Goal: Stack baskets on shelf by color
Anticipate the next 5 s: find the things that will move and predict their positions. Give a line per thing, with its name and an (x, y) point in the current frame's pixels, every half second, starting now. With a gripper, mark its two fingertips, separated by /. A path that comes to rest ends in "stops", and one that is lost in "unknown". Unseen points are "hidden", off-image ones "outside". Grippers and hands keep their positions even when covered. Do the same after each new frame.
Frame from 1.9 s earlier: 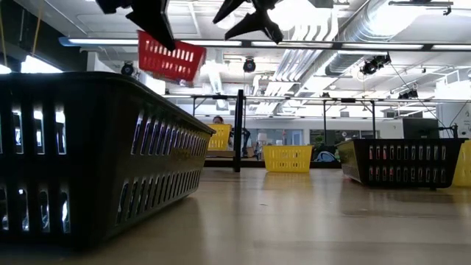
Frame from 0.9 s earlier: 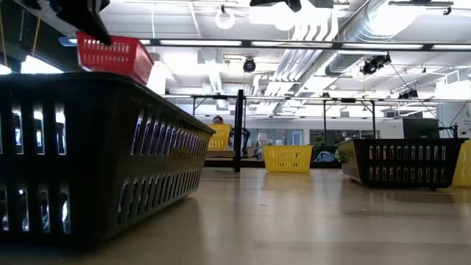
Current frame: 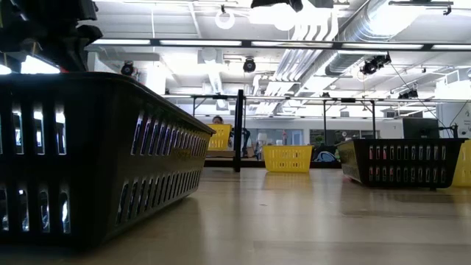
robot's left gripper: (89, 81)/(89, 81) (94, 96)/(94, 96) (98, 106)/(98, 106) (97, 116)/(97, 116) (102, 122)/(101, 123) (100, 126)/(99, 126) (102, 122)/(98, 124) (101, 106)/(98, 106) (122, 79)/(121, 75) (131, 60)/(129, 53) (133, 59)/(131, 54)
robot's right gripper: outside/(251, 5) (247, 3)/(252, 13) (250, 10)/(255, 19) (251, 12)/(256, 21) (251, 13)/(256, 20) (251, 13)/(256, 20) (251, 13)/(256, 20) (253, 16)/(258, 24) (279, 30)/(285, 40) (298, 67)/(301, 74) (280, 103)/(282, 105)

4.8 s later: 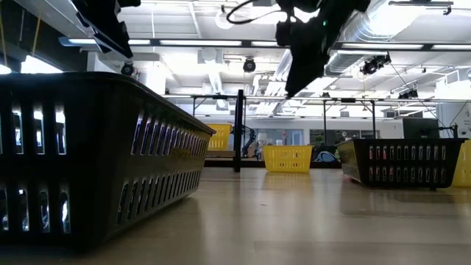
yellow plastic basket: (288, 158) (288, 158) (288, 158) (288, 158) (292, 149) (284, 90) (266, 24) (237, 49) (209, 70) (206, 97) (207, 104)
robot's left gripper: (131, 57)/(129, 51) (134, 60)/(132, 55) (141, 57)/(140, 52) (141, 57)/(140, 53) (141, 58)/(140, 53) (141, 58)/(140, 53) (142, 58)/(141, 54) stops
robot's right gripper: (286, 94)/(288, 98) (281, 118)/(283, 119) (283, 143)/(285, 144) (291, 157)/(292, 157) (291, 140)/(291, 140) (282, 72)/(282, 72) (266, 15)/(266, 15) (238, 45)/(238, 45) (214, 65)/(214, 65) (210, 93)/(210, 93) (212, 111)/(212, 111)

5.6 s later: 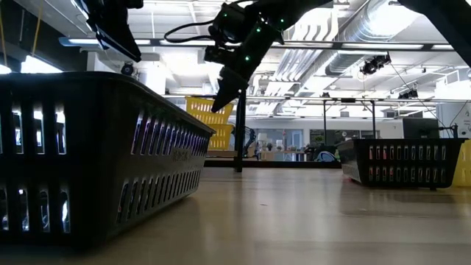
yellow plastic basket: (209, 112) (210, 130) (210, 135) stops
red plastic basket: hidden hidden hidden hidden hidden hidden hidden hidden hidden (31, 46) (75, 54)
robot's left gripper: (140, 61)/(140, 57) (140, 61)/(140, 57) (138, 62)/(139, 57) (105, 50)/(101, 41) outside outside outside outside outside outside (61, 46)/(61, 46)
robot's right gripper: (214, 112)/(214, 112) (211, 109)/(212, 107) (214, 79)/(217, 80) (228, 68)/(231, 69) (238, 40)/(242, 42) (250, 22)/(253, 25) (256, 26)/(259, 29) stops

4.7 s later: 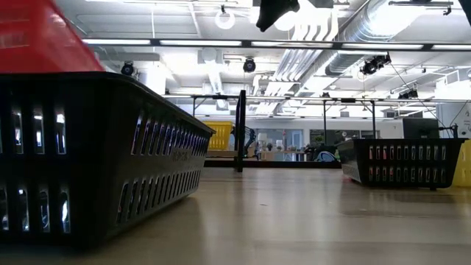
red plastic basket: (31, 46) (105, 59) (121, 79) (127, 87) hidden hidden hidden hidden hidden hidden hidden
robot's left gripper: outside (86, 53)/(86, 53) (104, 73)/(104, 73) (111, 80)/(111, 80) (104, 97)/(104, 97) (101, 106)/(101, 106) (101, 109)/(101, 109) (99, 113)/(99, 113) (101, 112)/(97, 113) (100, 102)/(96, 102) (124, 84)/(121, 80)
robot's right gripper: (259, 27)/(261, 30) (258, 27)/(261, 30) (258, 27)/(261, 30) (259, 29)/(262, 31) (258, 28)/(261, 30) (257, 27)/(261, 30) (257, 27)/(261, 30) (257, 27)/(261, 30) (258, 27)/(261, 30) (264, 23)/(267, 27) (303, 49)/(306, 51)

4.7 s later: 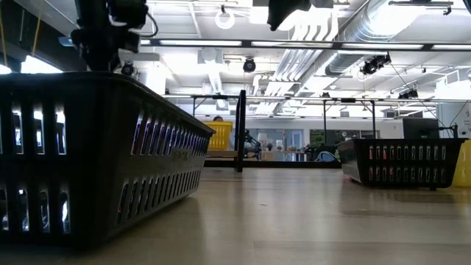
black plastic basket: (400, 163) (400, 163) (400, 163) (400, 163) (398, 162) (395, 161) (357, 124) (296, 64) (257, 18) (237, 17) (213, 34)
robot's left gripper: (111, 93)/(108, 91) (125, 80)/(122, 75) (119, 74)/(116, 67) (113, 69)/(109, 61) (113, 69)/(109, 61) (113, 69)/(109, 61) (117, 71)/(115, 65) (122, 75)/(123, 71) (122, 77)/(126, 74) (119, 77)/(125, 72) (79, 79)/(84, 75)
robot's right gripper: (271, 26)/(274, 30) (325, 56)/(327, 58) (366, 52)/(366, 61) (391, 97)/(385, 107) (420, 135)/(409, 143) (430, 161)/(424, 164) (391, 122)/(391, 122) (299, 31)/(299, 32) outside outside (213, 21)/(213, 21)

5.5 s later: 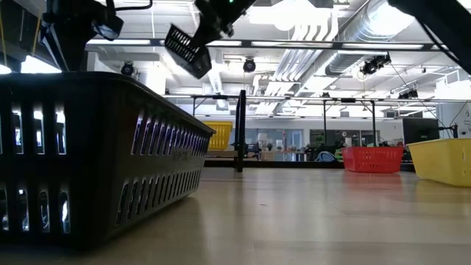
yellow plastic basket: (210, 135) (210, 135) (210, 135) (210, 135) (210, 135) (210, 135) (210, 135) (210, 135) (210, 135) (215, 135) (229, 135)
black plastic basket: (188, 52) (176, 78) (165, 105) (166, 108) (166, 112) hidden hidden hidden hidden hidden hidden
yellow plastic basket: (210, 137) (210, 137) (210, 137) (210, 137) (210, 137) (210, 137) (210, 137) (210, 137) (210, 137) (215, 137) (229, 137)
black-framed shelf: (164, 134) (164, 134) (164, 134) (164, 134) (164, 134) (164, 134) (164, 134) (164, 134) (164, 134) (170, 134) (184, 134)
robot's left gripper: (69, 79)/(73, 76) (60, 78)/(63, 76) (60, 78)/(63, 76) (60, 78)/(63, 76) (60, 78)/(63, 76) (60, 78)/(63, 76) (60, 78)/(63, 76) (61, 78)/(64, 76) (85, 76)/(87, 73) (121, 58)/(121, 50) (125, 60)/(126, 54)
robot's right gripper: (190, 46)/(190, 46) (171, 81)/(171, 81) (168, 101)/(168, 101) (170, 104)/(170, 104) (169, 107)/(169, 107) (167, 106)/(169, 105) (165, 106)/(167, 105) (170, 102)/(173, 102) (204, 89)/(207, 90) (241, 97)/(245, 97) (242, 78)/(246, 78)

